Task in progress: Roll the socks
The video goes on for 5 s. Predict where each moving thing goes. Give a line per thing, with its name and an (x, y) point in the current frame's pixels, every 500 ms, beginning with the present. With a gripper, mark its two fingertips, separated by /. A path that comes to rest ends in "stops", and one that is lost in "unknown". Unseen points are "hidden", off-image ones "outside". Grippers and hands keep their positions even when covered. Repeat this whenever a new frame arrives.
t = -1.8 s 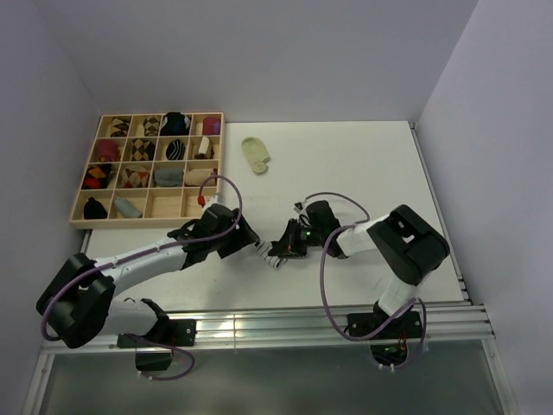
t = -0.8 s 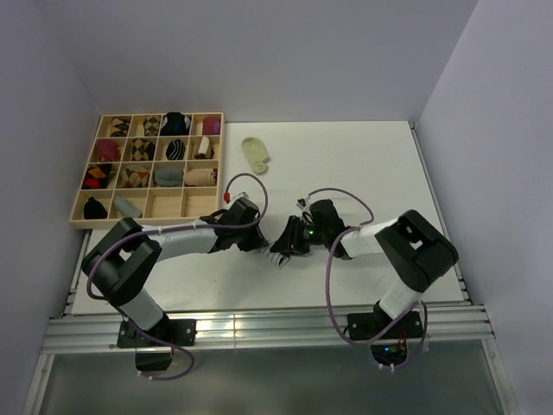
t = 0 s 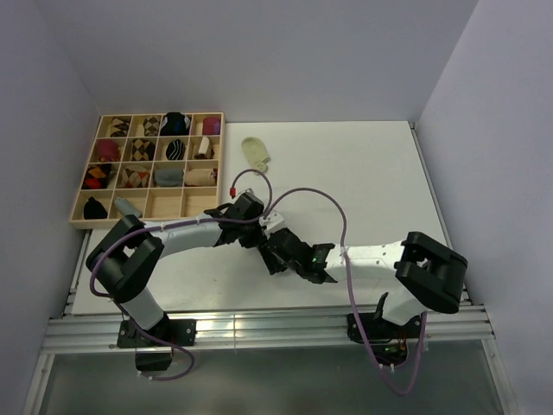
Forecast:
black-and-white striped sock: hidden hidden (282, 246) (287, 246) (288, 247) (288, 247) (290, 247) (286, 245) (250, 195) (166, 175) (161, 190)
robot's left gripper: (264, 243)/(267, 242) (261, 242)/(269, 240) (244, 227)/(262, 214) (257, 242)/(274, 230) (267, 251)/(284, 240) (281, 246)/(294, 237) (287, 243)/(292, 240) (283, 240)/(288, 238) (245, 187)/(249, 185) (155, 169)/(159, 165) (158, 191)/(162, 187)
robot's right gripper: (265, 259)/(278, 250) (274, 255)/(275, 255) (285, 249)/(285, 249) (287, 249)/(287, 249) (290, 248)/(290, 248) (291, 248)/(291, 248) (292, 247)/(293, 248) (299, 242)/(307, 247) (322, 218)/(341, 220) (331, 215)/(351, 216) (330, 218)/(350, 218)

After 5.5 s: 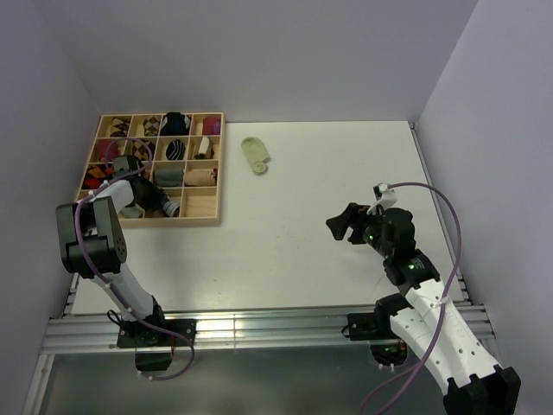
pale green sock: (256, 155) (256, 155) (256, 155) (256, 155) (256, 155) (264, 175) (278, 213) (281, 225) (287, 223) hidden hidden
robot's left gripper: (163, 205)/(167, 200) (153, 208)/(168, 190) (173, 167)/(196, 157) (232, 145)/(254, 146) (255, 152)/(273, 156) (264, 175)/(281, 177) (281, 215)/(300, 215) (282, 215)/(291, 218) (287, 227)/(292, 229) (288, 218)/(302, 225) (287, 219)/(298, 233)
robot's right gripper: (328, 220)/(348, 221) (328, 221)/(348, 221) (332, 211)/(353, 210) (332, 211)/(354, 209) (325, 220)/(346, 218) (328, 217)/(349, 216) (330, 215)/(352, 214) (331, 217)/(353, 216) (332, 223)/(353, 222) stops

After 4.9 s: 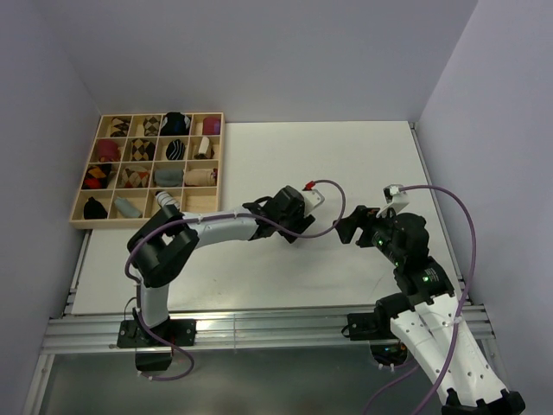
pale green sock: hidden (292, 209) (292, 209) (294, 211) (299, 228) (290, 225) stops
robot's left gripper: (287, 218)/(298, 232) (291, 221)/(301, 237) (291, 224)/(299, 237) (296, 228)/(296, 228) (306, 247)/(306, 247) (297, 236)/(297, 236) (303, 230)/(303, 230) stops
robot's right gripper: (335, 221)/(356, 221) (335, 221)/(358, 221) (335, 222)/(357, 222) (336, 221)/(359, 221) (335, 222)/(357, 223) (324, 227)/(343, 228) (315, 228)/(330, 233) (309, 226)/(319, 233) (299, 221)/(310, 230) (294, 217)/(306, 227) (296, 221)/(303, 228)

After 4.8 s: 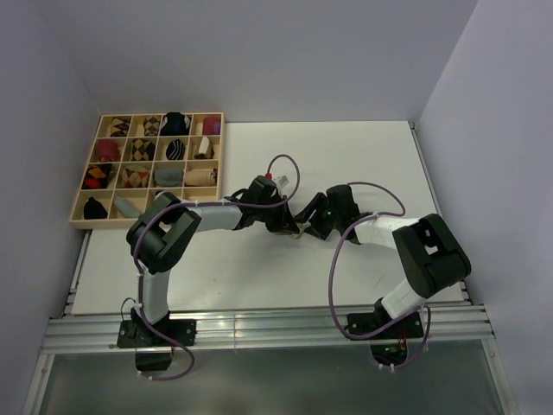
pale green sock: (291, 223) (291, 224) (290, 225) (286, 221) (284, 223) (283, 223) (283, 222) (282, 225) (281, 227) (279, 227) (275, 227)
robot's left gripper: (298, 231)/(298, 231) (299, 232)/(299, 232) (289, 223)/(304, 229) (292, 228)/(303, 237) (291, 232)/(300, 240) (292, 234)/(302, 243) (288, 234)/(294, 239) (292, 237)/(293, 238) (296, 240)/(296, 240) (285, 238)/(285, 238) (282, 237)/(282, 237)
robot's right gripper: (294, 219)/(305, 229) (299, 226)/(300, 226) (300, 229)/(301, 229) (298, 229)/(298, 229) (298, 231)/(298, 231) (297, 231)/(298, 231) (297, 231)/(297, 231) (297, 231)/(297, 231) (297, 226)/(301, 230) (300, 212)/(304, 216) (285, 222)/(286, 222)

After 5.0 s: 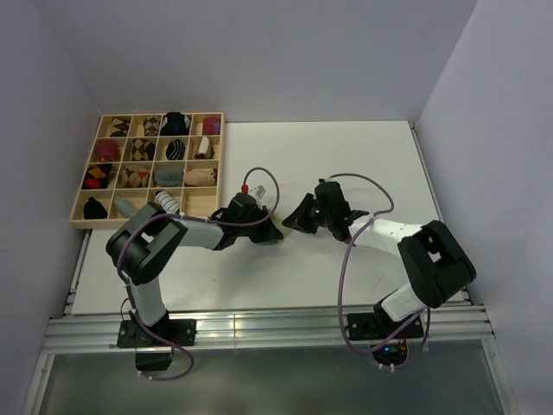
robot's left gripper: (282, 237)/(282, 237) (282, 237)/(282, 237) (282, 237)/(282, 237) (282, 237)/(282, 237) (282, 237)/(282, 237) (283, 238)/(283, 238) (283, 239)/(283, 239) (284, 239)/(284, 239) (275, 241)/(282, 241) (275, 227)/(287, 233) (280, 235)/(287, 241)
robot's right gripper: (284, 222)/(284, 223) (281, 227)/(281, 227) (280, 227)/(280, 227) (280, 222)/(280, 222) (286, 232)/(286, 232) (286, 237)/(286, 237) (282, 226)/(282, 226) stops

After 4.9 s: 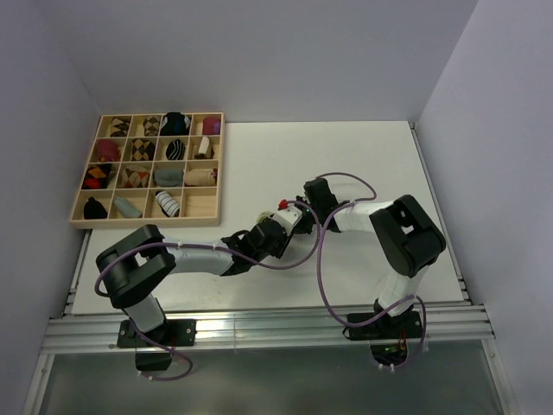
pale green sock: (273, 225) (273, 224) (277, 223) (286, 228) (287, 234) (285, 236) (282, 235) (280, 235) (278, 234) (276, 232) (274, 231)
robot's left gripper: (281, 234)/(288, 239) (277, 235)/(288, 243) (281, 235)/(281, 235) (293, 241)/(293, 241) (289, 246)/(289, 246) (288, 245)/(288, 245) (286, 243)/(286, 243) (285, 242)/(285, 242) (285, 242)/(285, 242) (278, 240)/(283, 237) (274, 232)/(280, 232)
robot's right gripper: (281, 229)/(281, 229) (281, 229)/(281, 229) (281, 227)/(281, 227) (303, 207)/(305, 209) (308, 218)/(313, 221) (301, 230)/(305, 232) (292, 242)/(293, 243) (287, 237)/(289, 237) (286, 234)/(287, 234) (281, 230)/(281, 230) (281, 230)/(281, 230)

